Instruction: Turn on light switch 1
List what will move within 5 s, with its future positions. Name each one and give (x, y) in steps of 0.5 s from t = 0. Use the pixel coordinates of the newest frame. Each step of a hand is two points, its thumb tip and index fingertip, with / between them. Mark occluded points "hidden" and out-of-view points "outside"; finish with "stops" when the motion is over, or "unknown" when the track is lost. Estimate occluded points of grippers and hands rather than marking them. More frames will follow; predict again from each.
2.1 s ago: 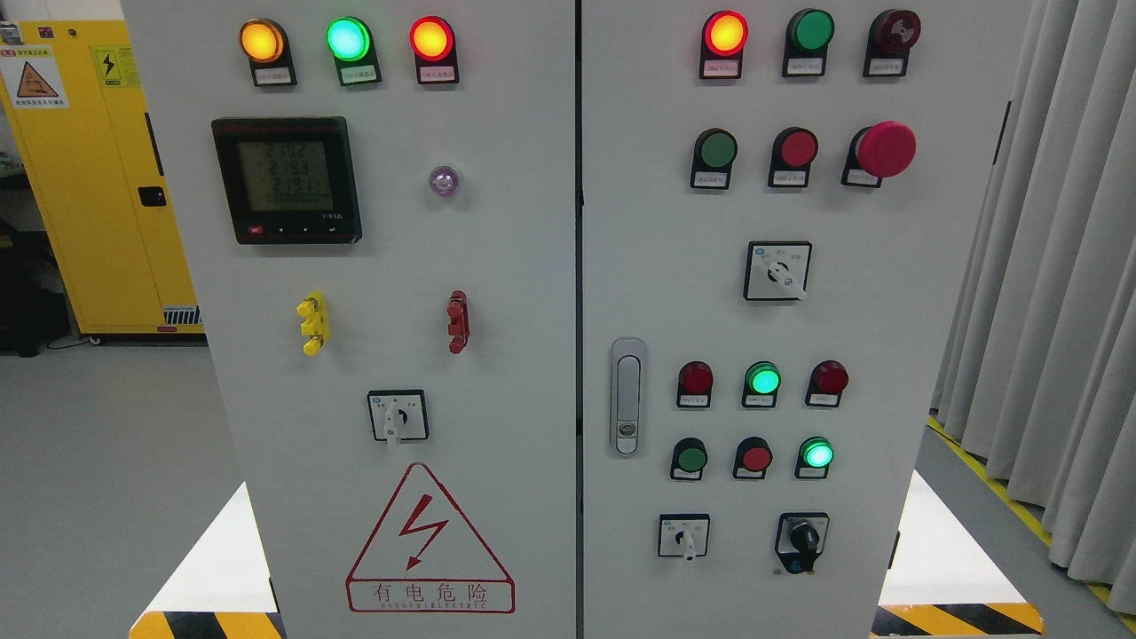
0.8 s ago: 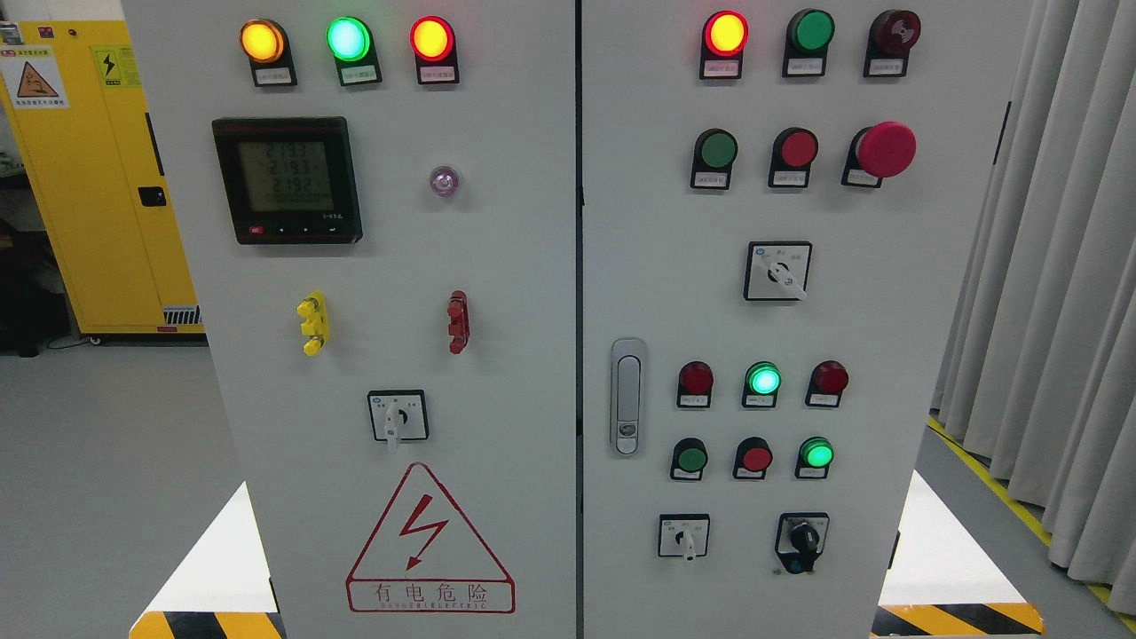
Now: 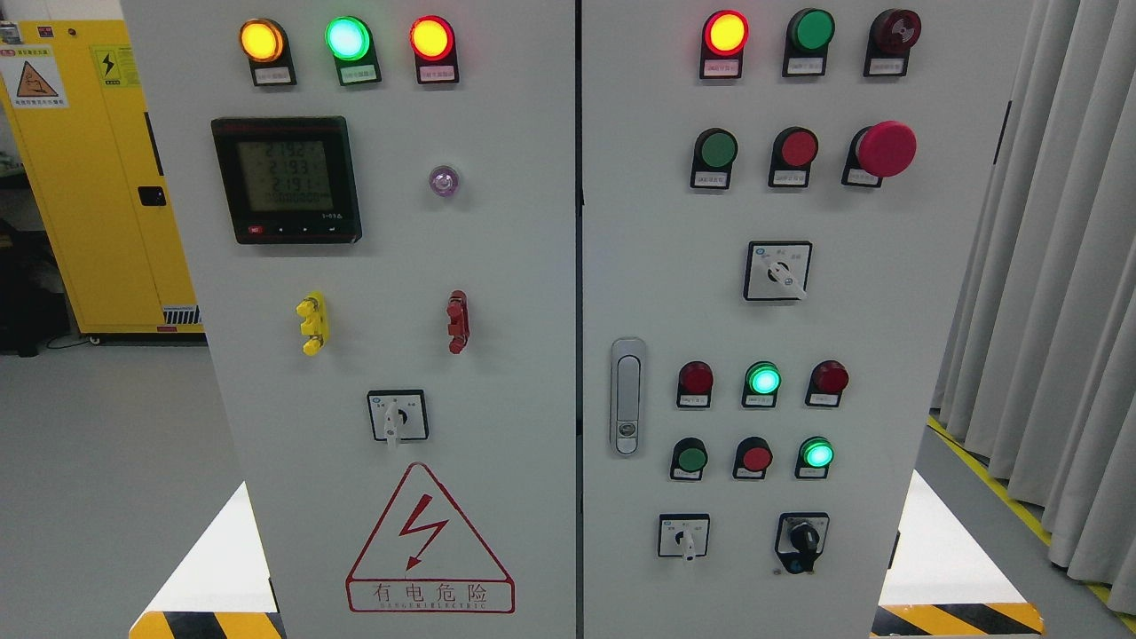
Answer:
grey five-fingered robot hand: outside outside outside (369, 618)/(344, 617) (375, 567)/(350, 570) (380, 521)/(356, 527) (381, 499)/(358, 507) (378, 483)/(355, 492) (390, 465)/(366, 475) (400, 449)/(375, 460) (406, 440)/(378, 449)

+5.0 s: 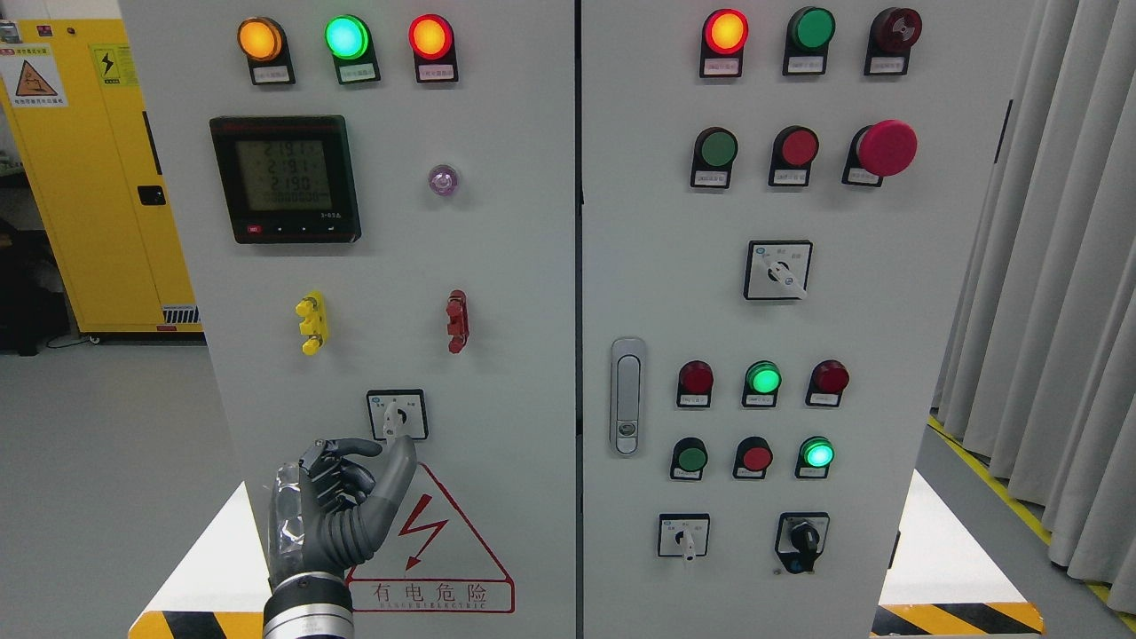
grey five-fingered robot hand: (406, 440)/(378, 449) (412, 433)/(383, 442) (414, 427)/(383, 439) (415, 421)/(383, 431) (413, 419)/(383, 431) (410, 417)/(383, 431) stops

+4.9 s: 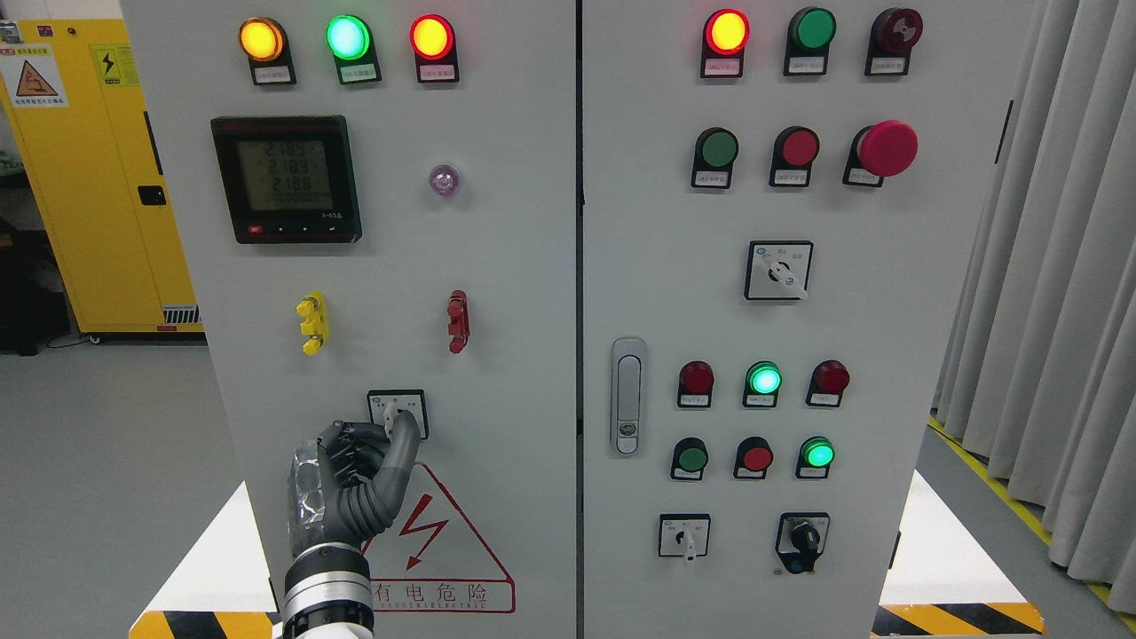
grey five-fingered robot hand: (405, 414)/(385, 431) (403, 414)/(385, 431) (401, 414)/(385, 431) (401, 414)/(385, 433) (400, 414)/(384, 436) (397, 413)/(382, 437) (395, 411)/(380, 437) (398, 409)/(381, 436) (406, 408)/(385, 437) (411, 413)/(390, 442) (402, 458)/(381, 483)

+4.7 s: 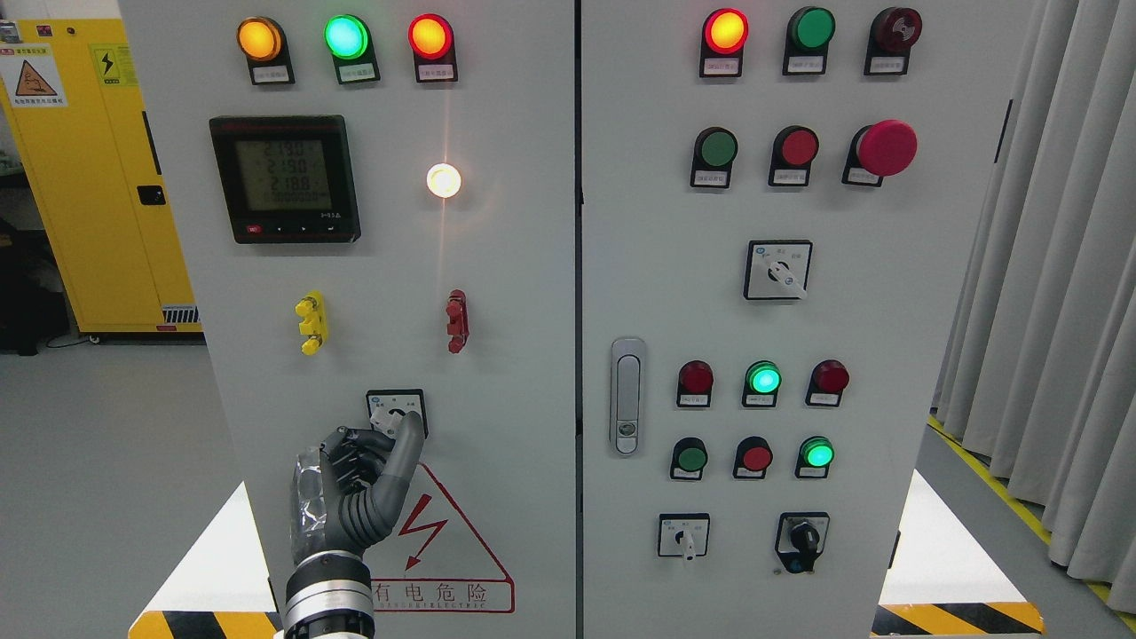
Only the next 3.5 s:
grey five-fingered robot hand: (414, 415)/(392, 444) (394, 489)/(373, 511) (374, 562)/(354, 579) (362, 607)/(343, 619) outside outside outside outside

